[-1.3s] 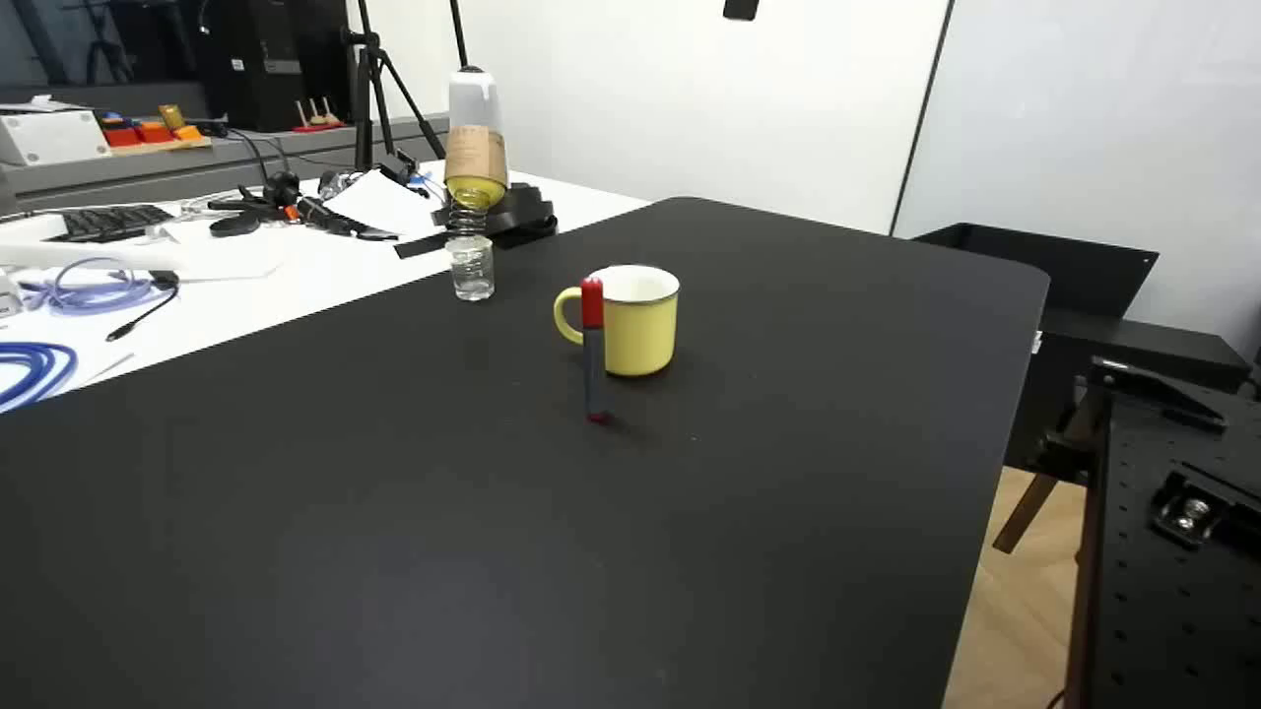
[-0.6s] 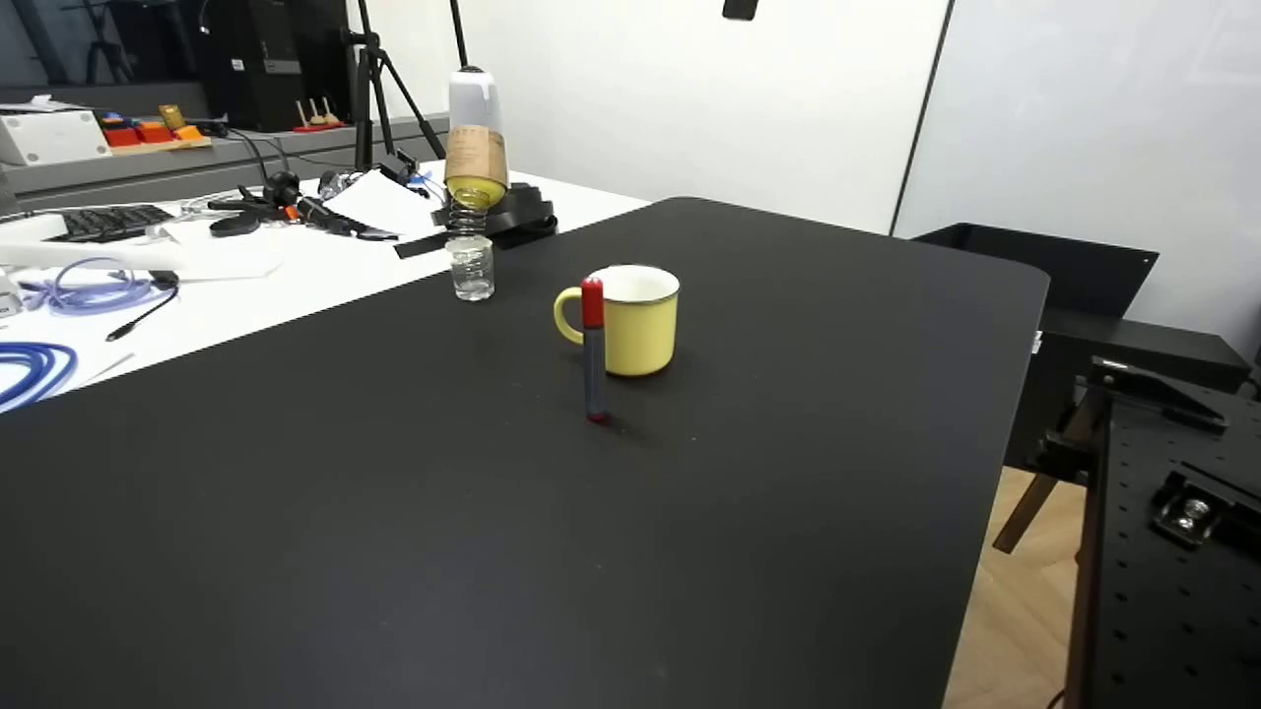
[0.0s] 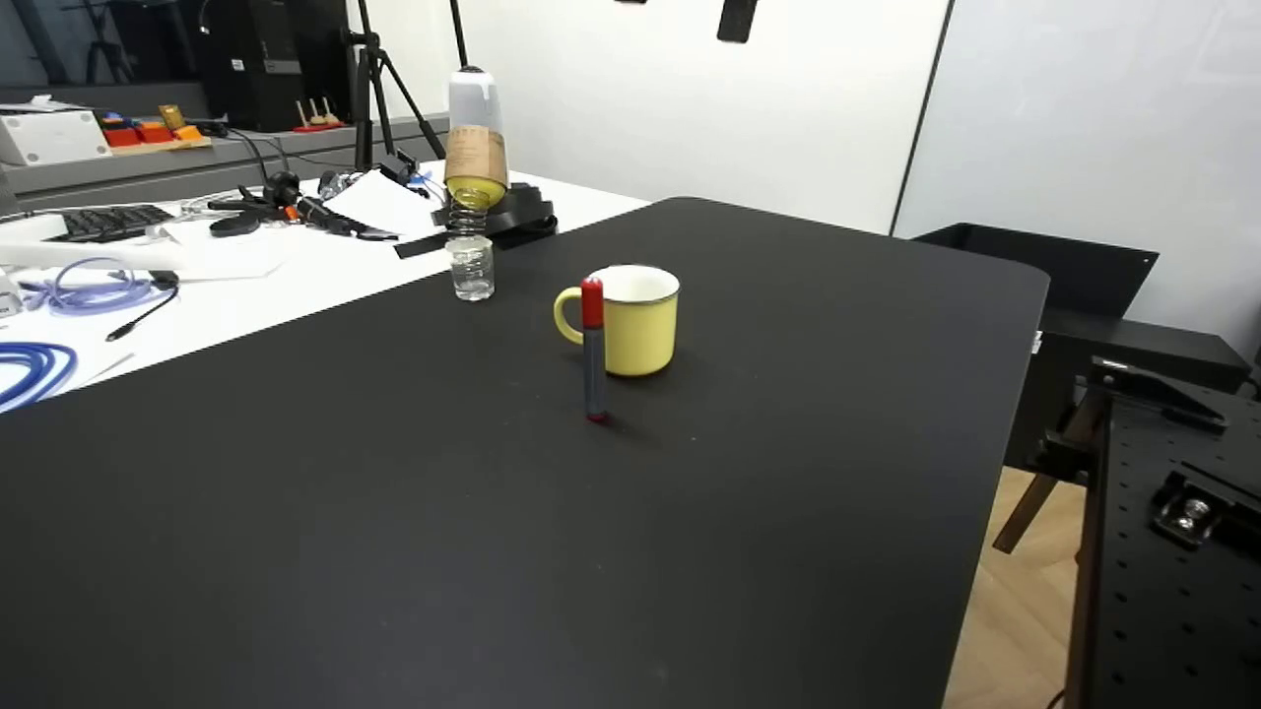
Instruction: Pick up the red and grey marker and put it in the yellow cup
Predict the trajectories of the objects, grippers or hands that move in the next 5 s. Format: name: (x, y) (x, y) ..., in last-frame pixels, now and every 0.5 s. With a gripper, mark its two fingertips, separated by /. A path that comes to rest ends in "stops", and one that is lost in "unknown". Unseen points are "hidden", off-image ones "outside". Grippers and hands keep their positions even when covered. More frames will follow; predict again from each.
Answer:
red and grey marker: (595, 351) (595, 351) (595, 351) (595, 351) (595, 351) (595, 351) (592, 340) (602, 290) (613, 234) (625, 184) (629, 228)
black two-finger gripper: (630, 2)/(731, 41) (611, 127)/(706, 139) (591, 252)/(682, 236) (570, 289)/(658, 267) (552, 314)/(636, 289) (570, 317)/(612, 302) (584, 302)/(607, 295) (596, 249)/(619, 245) (608, 190)/(633, 188) (619, 139)/(647, 138) (621, 179)/(658, 176)

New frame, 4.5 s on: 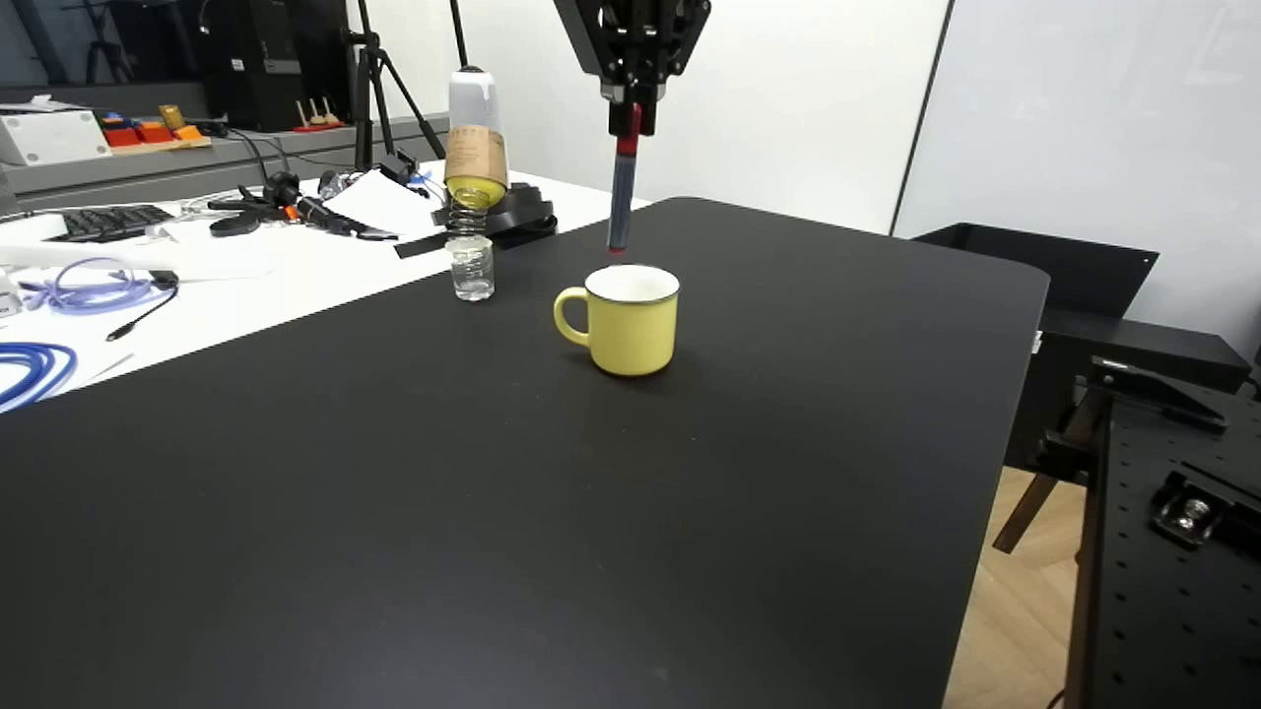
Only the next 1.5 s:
red and grey marker: (625, 181) (629, 225) (633, 268) (636, 303)
black two-finger gripper: (619, 136)/(646, 136) (621, 177)/(657, 174) (623, 217)/(667, 212) (625, 250)/(676, 242)

